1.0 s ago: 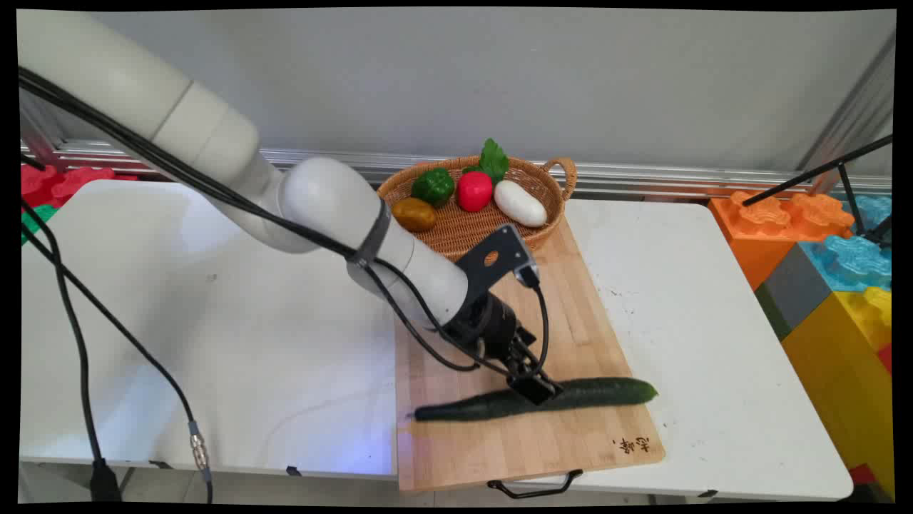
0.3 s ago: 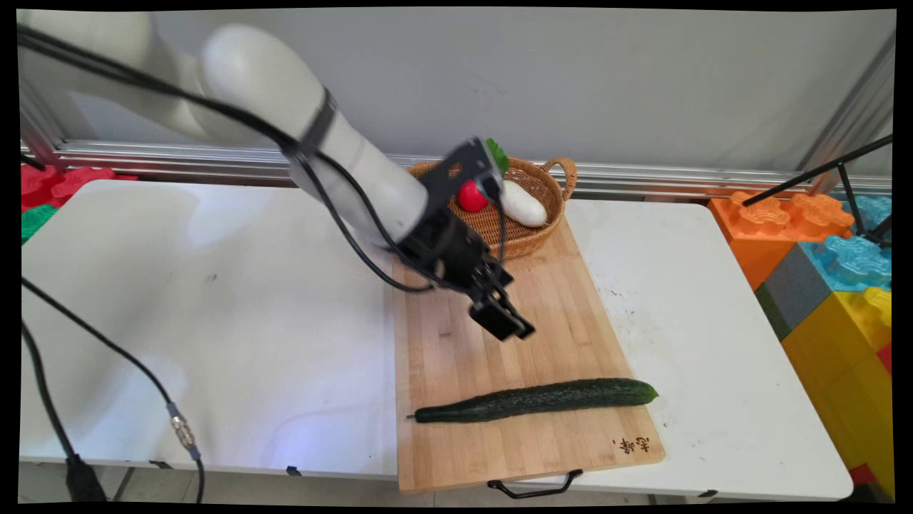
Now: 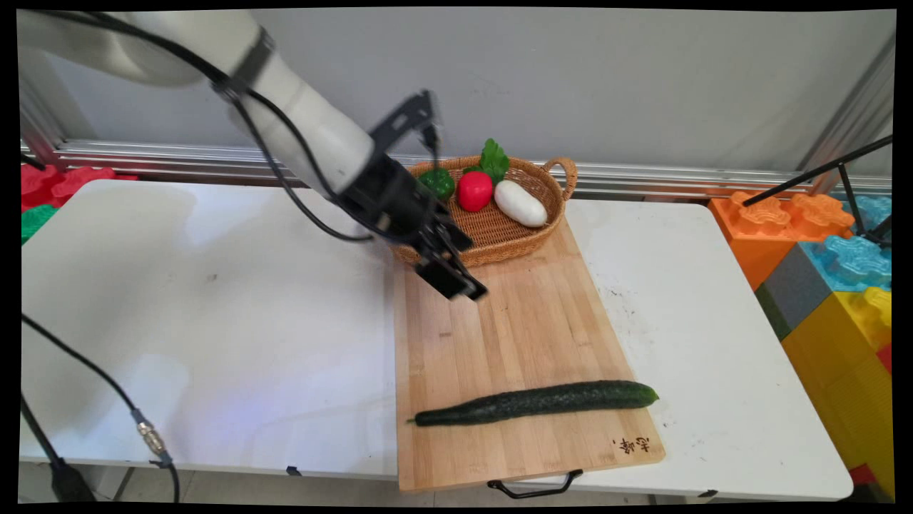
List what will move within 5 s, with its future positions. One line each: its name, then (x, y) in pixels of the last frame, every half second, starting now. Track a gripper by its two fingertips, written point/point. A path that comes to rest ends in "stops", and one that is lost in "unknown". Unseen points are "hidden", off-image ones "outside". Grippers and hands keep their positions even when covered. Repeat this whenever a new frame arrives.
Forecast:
brown potato: hidden (412, 214) (412, 214) (412, 214) (412, 214) (412, 214) (412, 214) (417, 214) (422, 214) (451, 225) (483, 238)
black robot gripper: (481, 294)/(468, 244) (418, 251)/(412, 203) (396, 228)/(393, 181) (395, 214)/(392, 168) (394, 200)/(391, 156) (407, 215)/(406, 172) (410, 223)/(409, 182) (416, 223)/(414, 188) (423, 222)/(420, 195) (452, 232)/(448, 206) (484, 245)/(479, 218)

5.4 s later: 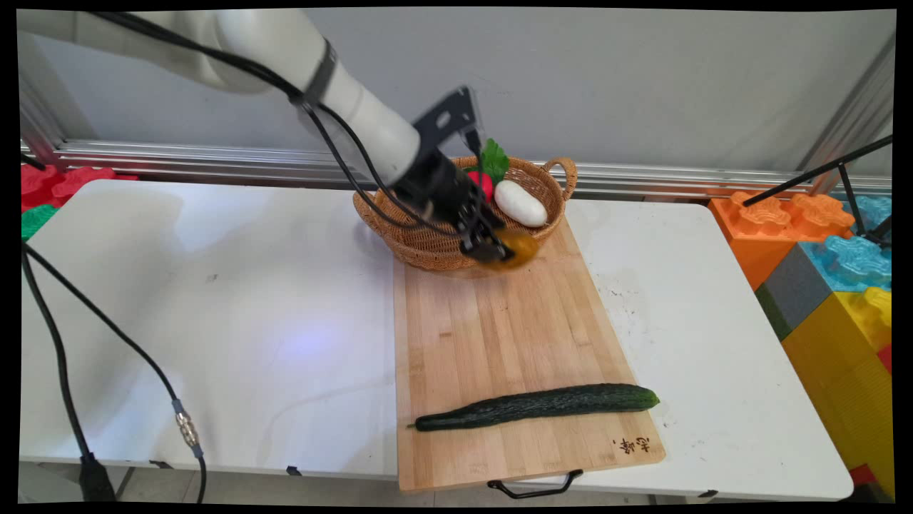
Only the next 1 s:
brown potato: (509, 248) (527, 289) (538, 313)
black robot gripper: (509, 256)/(504, 227) (529, 296)/(521, 268) (541, 320)/(532, 293)

